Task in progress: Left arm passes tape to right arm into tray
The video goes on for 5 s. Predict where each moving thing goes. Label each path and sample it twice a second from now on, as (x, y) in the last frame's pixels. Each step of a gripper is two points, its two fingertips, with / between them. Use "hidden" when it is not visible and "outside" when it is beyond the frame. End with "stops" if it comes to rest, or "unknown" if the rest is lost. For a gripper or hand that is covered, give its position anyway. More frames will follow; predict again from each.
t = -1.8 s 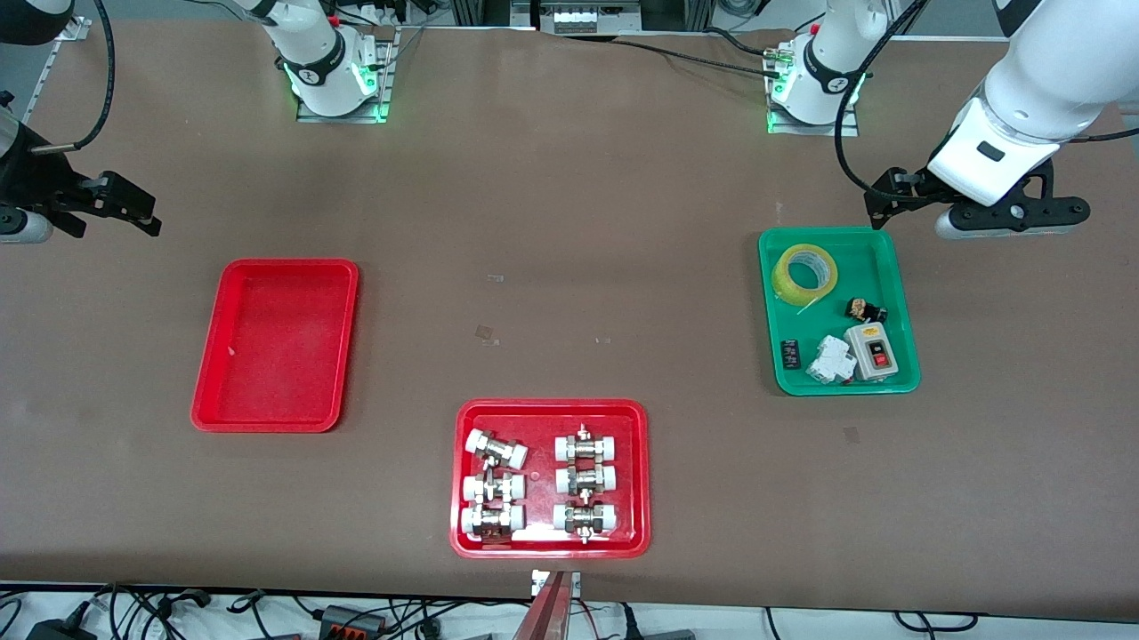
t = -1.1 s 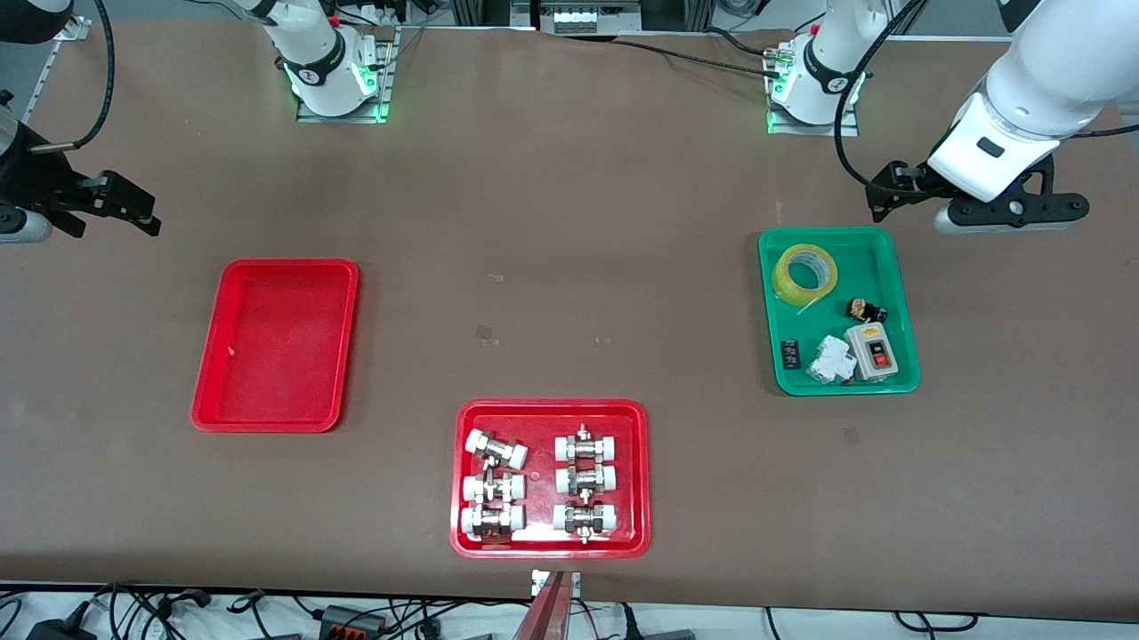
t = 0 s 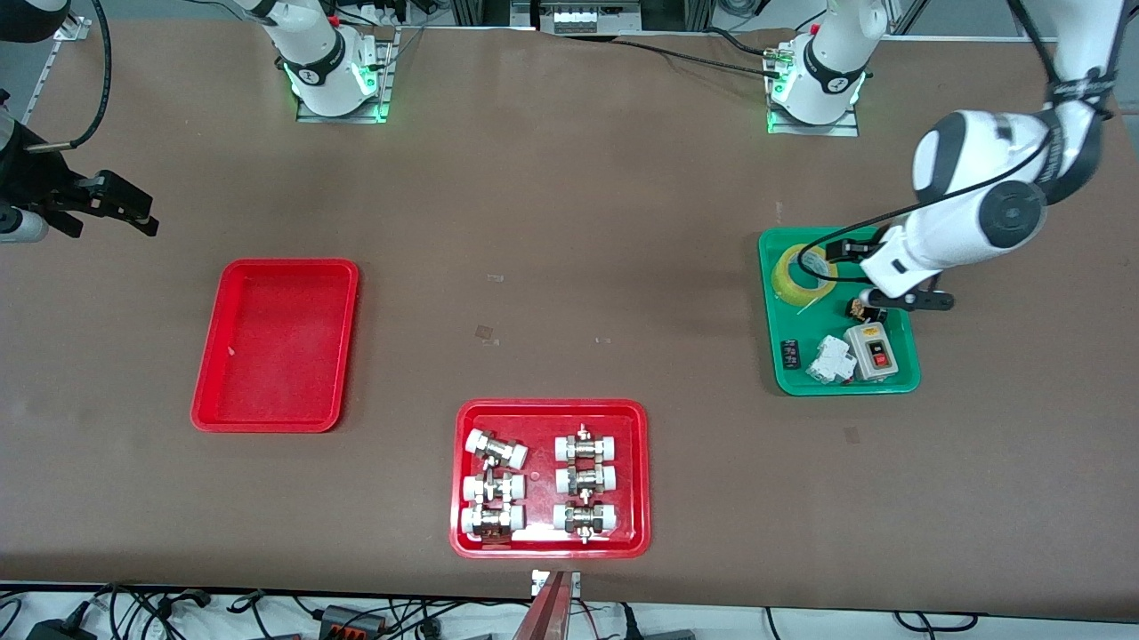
yellow tape roll: (804, 274) (804, 274) (804, 274) (804, 274) (820, 269) (748, 278) (675, 287) (601, 296) (535, 312) stops
robot's left gripper: (833, 259)/(884, 261) (809, 263)/(855, 266) (806, 272)/(848, 273) (819, 273)/(835, 273) (839, 268)/(850, 268) (835, 254)/(848, 256) (734, 249)/(746, 251) (624, 289)/(635, 289) (558, 306)/(569, 306) (551, 309)/(562, 308) (548, 315)/(559, 314)
robot's right gripper: (82, 231)/(152, 230) (80, 231)/(150, 230) (78, 231)/(149, 230) (78, 231)/(148, 230) (78, 231)/(149, 230) (96, 242)/(164, 240) (167, 263)/(231, 255) (276, 264)/(327, 249) (381, 292)/(425, 272) (440, 317)/(483, 297) (465, 330)/(501, 303)

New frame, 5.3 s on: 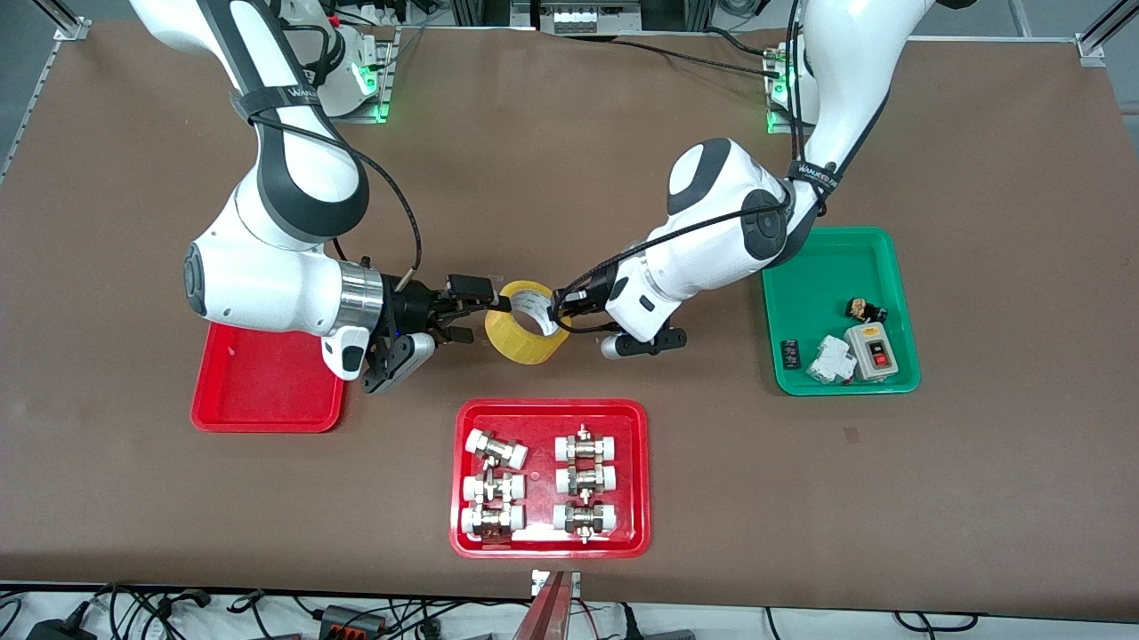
yellow tape roll: (529, 322) (529, 322) (529, 322) (529, 322) (530, 322) (493, 335) (428, 359) (351, 350) (278, 333) stops
robot's left gripper: (548, 315)/(559, 314) (548, 315)/(559, 314) (549, 316)/(559, 314) (549, 316)/(560, 315) (549, 327)/(582, 323) (677, 304)/(723, 293) (796, 256)/(855, 258) (861, 250)/(929, 250) (868, 242)/(937, 244) (887, 245)/(957, 244) (916, 260)/(989, 256)
robot's right gripper: (472, 335)/(508, 307) (487, 336)/(521, 307) (501, 331)/(526, 307) (502, 332)/(521, 314) (506, 332)/(524, 312) (506, 332)/(524, 312) (428, 360)/(444, 346) (286, 352)/(296, 350) (260, 331)/(266, 331) (259, 337)/(267, 334) (261, 345)/(283, 337)

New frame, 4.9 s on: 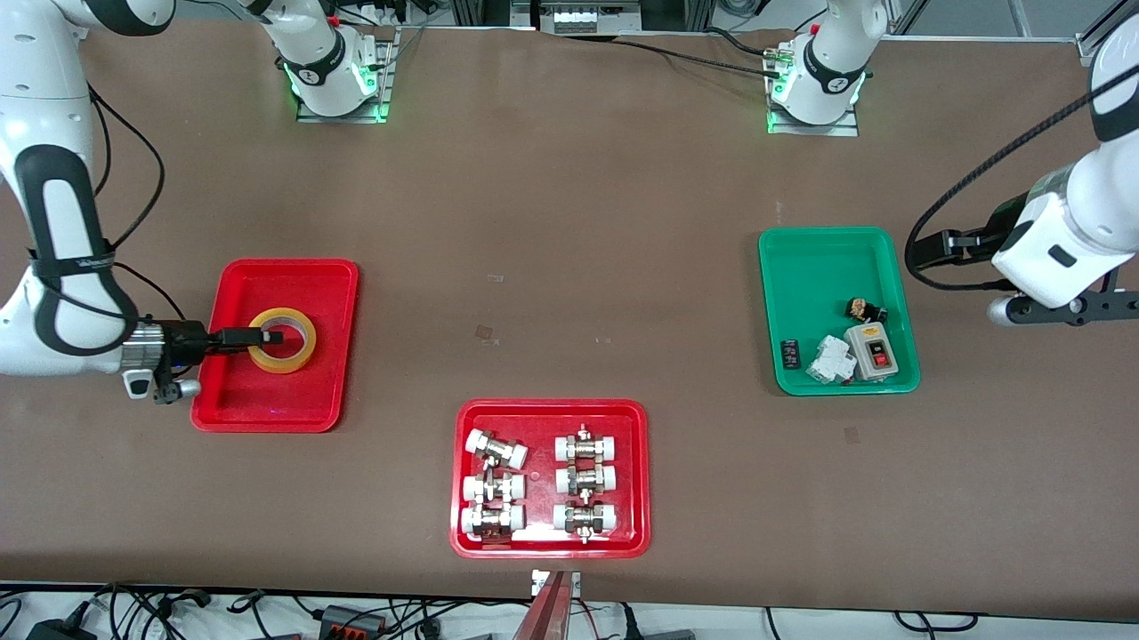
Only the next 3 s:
robot's left gripper: (915, 263)/(988, 259) (913, 246)/(987, 242) (919, 233)/(994, 227) (918, 233)/(987, 226) (935, 226)/(1007, 225) (933, 214)/(1006, 214) (932, 213)/(1005, 213)
robot's right gripper: (259, 344)/(280, 336) (236, 355)/(271, 339) (164, 321)/(221, 312) (71, 270)/(143, 269) (44, 299)/(120, 300) (48, 250)/(123, 251) (70, 235)/(141, 236)

